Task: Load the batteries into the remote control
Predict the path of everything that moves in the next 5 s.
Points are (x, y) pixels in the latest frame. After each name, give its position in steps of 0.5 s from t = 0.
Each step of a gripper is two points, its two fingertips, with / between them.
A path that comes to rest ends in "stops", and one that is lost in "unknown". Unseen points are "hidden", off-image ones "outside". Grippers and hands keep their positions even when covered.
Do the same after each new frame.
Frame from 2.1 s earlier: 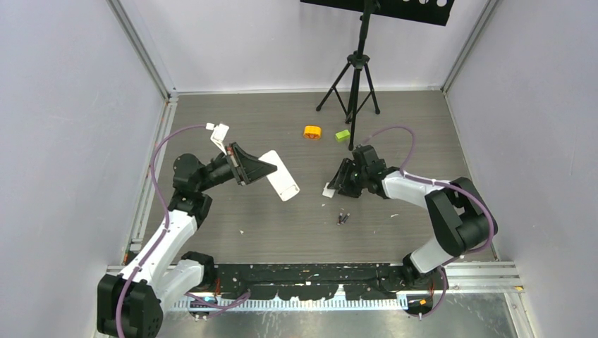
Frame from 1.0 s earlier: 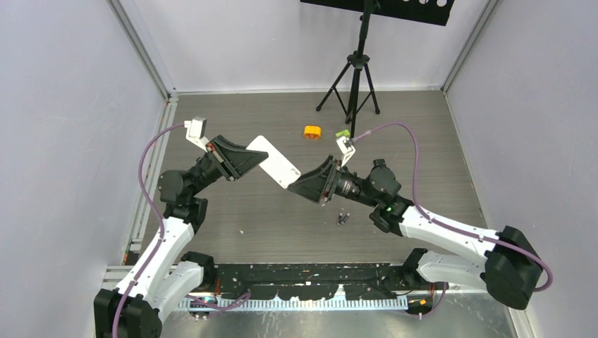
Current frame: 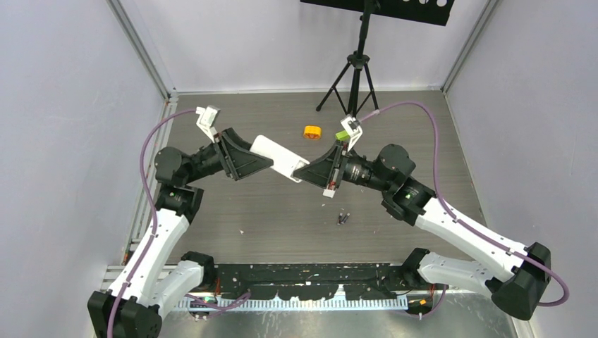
white remote control: (279, 159) (277, 173) (275, 183) (269, 176) (267, 173) (269, 176) (270, 178) (272, 178) (279, 172) (281, 166) (283, 165)
small black battery: (346, 218) (346, 218) (346, 218) (346, 218) (346, 218) (346, 218) (346, 218) hidden (322, 167) (301, 162) (299, 162)
robot's left gripper: (273, 153)/(272, 159) (276, 171)/(275, 174) (279, 179)/(279, 181) (274, 170)/(275, 172) (266, 169)/(269, 170) (270, 171)/(273, 172) (271, 172)/(273, 173) (272, 174)/(274, 174) (278, 165)/(279, 165) (280, 160)/(281, 160) (283, 160)/(283, 159)
robot's right gripper: (294, 173)/(295, 171) (293, 188)/(294, 186) (294, 191)/(295, 189) (305, 175)/(318, 170) (343, 200)/(355, 203) (347, 213)/(356, 215) (345, 215)/(350, 216) (353, 204)/(354, 205) (325, 157)/(326, 157) (301, 157)/(302, 157) (298, 156)/(299, 156)

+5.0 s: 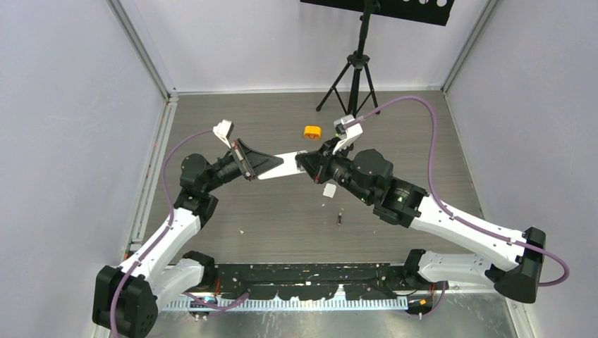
white remote control: (283, 165) (283, 165) (284, 164) (283, 163) (282, 159) (282, 158) (282, 157) (281, 154) (280, 150) stops
small black battery: (299, 162) (301, 162) (299, 161) hidden (300, 152) (298, 152) (298, 150) (296, 146) (295, 142) stops
robot's left gripper: (282, 160)/(282, 159) (283, 160)/(283, 159) (283, 159)/(283, 157) (283, 158)/(283, 157) (282, 154)/(281, 152) (281, 153)/(280, 151) (281, 152)/(280, 150) (279, 149)/(278, 147) (277, 144)/(276, 143) stops
robot's right gripper: (298, 156)/(299, 155) (302, 155)/(303, 154) (296, 159)/(301, 157) (301, 155)/(303, 154) (301, 147)/(303, 146) (295, 147)/(301, 146) (300, 146)/(305, 145) (301, 150)/(317, 148) (296, 145)/(308, 156) (291, 133)/(301, 146) (289, 125)/(296, 135)

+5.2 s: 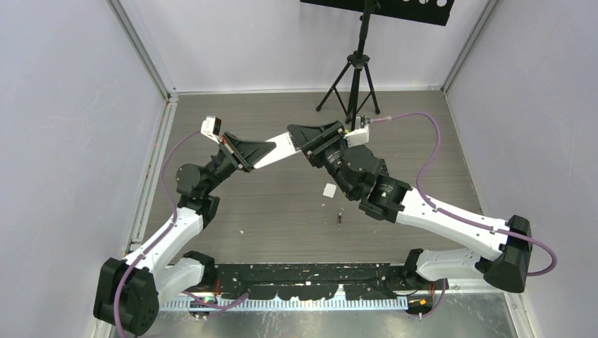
white remote control: (278, 149) (278, 148) (278, 148) (279, 148) (280, 148) (281, 153) (279, 170) stops
small black battery: (293, 142) hidden hidden (295, 141) (295, 140) (296, 147) (295, 166) (296, 173) stops
robot's left gripper: (276, 143)/(275, 142) (275, 143)/(274, 141) (276, 142)/(274, 140) (277, 143)/(276, 141) (277, 143)/(276, 141) (279, 147)/(278, 145) (275, 166)/(276, 168) stops
robot's right gripper: (290, 126)/(296, 135) (290, 129)/(294, 133) (290, 126)/(300, 136) (297, 130)/(305, 136) (296, 136)/(298, 137) (297, 135)/(310, 142) (326, 161)/(334, 162) (305, 179)/(315, 175) (302, 181)/(311, 177) (305, 174)/(313, 171) (303, 174)/(310, 172)

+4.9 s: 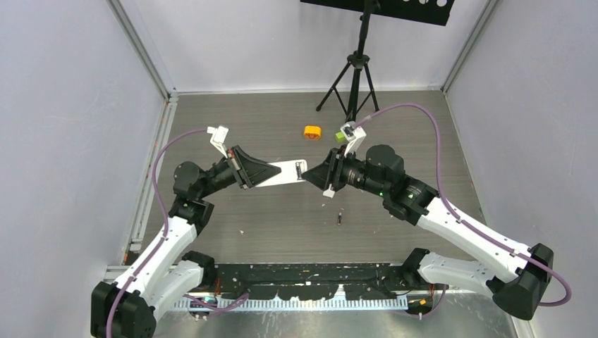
white remote control: (281, 173) (280, 172) (279, 172) (273, 172) (271, 173) (271, 174) (271, 174) (267, 175) (250, 176) (239, 177) (236, 179)
small black battery: (298, 171) (296, 169) (296, 169) (289, 168) (286, 170) (286, 170) (286, 171) (282, 171) (262, 170) (249, 170) (246, 173)
small black battery: (340, 218) (340, 218) (340, 218) (340, 218) (340, 218) (338, 219) hidden hidden (304, 210) stops
robot's left gripper: (280, 167)/(280, 168) (279, 165)/(279, 166) (277, 165)/(278, 166) (271, 166)/(273, 166) (270, 168)/(272, 168) (270, 168)/(272, 168) (270, 169)/(272, 169) (269, 170)/(271, 170) (250, 167)/(253, 167) (234, 172)/(237, 171) (232, 173)/(235, 171)
robot's right gripper: (303, 175)/(310, 172) (300, 174)/(306, 171) (303, 177)/(315, 172) (324, 173)/(339, 173) (338, 203)/(350, 202) (345, 218)/(359, 214) (338, 225)/(352, 220) (329, 221)/(345, 215) (316, 216)/(331, 211) (299, 202)/(315, 198) (302, 206)/(305, 205)

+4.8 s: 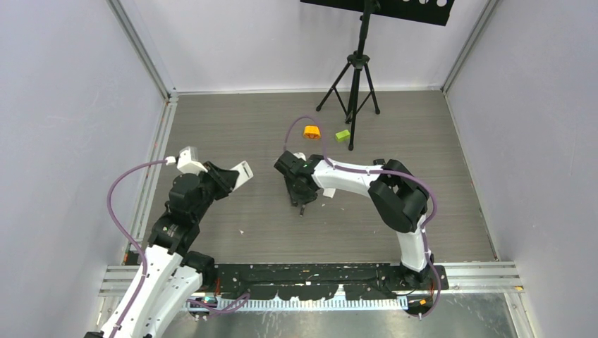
white remote control: (235, 178) (237, 180) (239, 181) (236, 180) (231, 177) (242, 180) (260, 184) (278, 183) (283, 182) (283, 178) (282, 171)
small black battery: (246, 172) (247, 174) (251, 174) (248, 172) (242, 170) (254, 174) (273, 181) (293, 182) (299, 181) (298, 175) (297, 167)
small black battery: (302, 210) (305, 213) (307, 215) hidden hidden hidden hidden (305, 181) (303, 181) (302, 175) (301, 166)
robot's left gripper: (232, 173)/(236, 171) (234, 175)/(237, 173) (239, 176)/(242, 174) (234, 175)/(237, 174) (228, 172)/(232, 171) (228, 173)/(232, 172) (258, 180)/(260, 179) (281, 179)/(283, 177) (283, 178)/(284, 176) (283, 178)/(284, 176) (282, 173)/(282, 170)
robot's right gripper: (297, 204)/(305, 202) (307, 205)/(309, 205) (322, 215)/(328, 213) (310, 222)/(328, 207) (308, 218)/(316, 207) (306, 210)/(307, 209) (315, 189)/(317, 188) (309, 185)/(310, 185) (303, 182)/(306, 182) (300, 182)/(311, 181) (311, 168)/(331, 174)

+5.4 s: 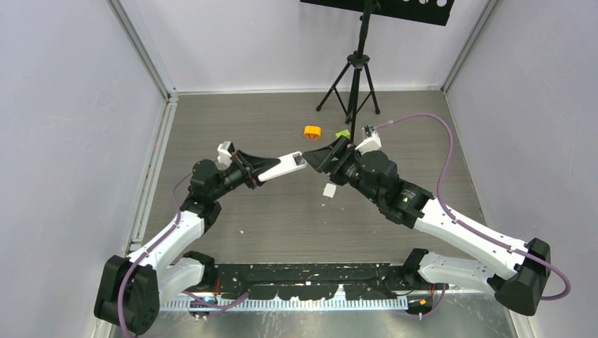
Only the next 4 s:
small black battery: (296, 160) (295, 159) (294, 158) (293, 158) (294, 158) (295, 160) (299, 168) (302, 173) (303, 173)
small black battery: (300, 159) hidden hidden hidden hidden hidden hidden (306, 173) (306, 173)
robot's right gripper: (304, 154)/(319, 163) (299, 155)/(309, 165) (297, 156)/(304, 164) (294, 155)/(300, 162) (297, 155)/(299, 158) (296, 154)/(304, 166) (309, 161)/(317, 166) (309, 173)/(315, 172) (308, 178)/(314, 177)

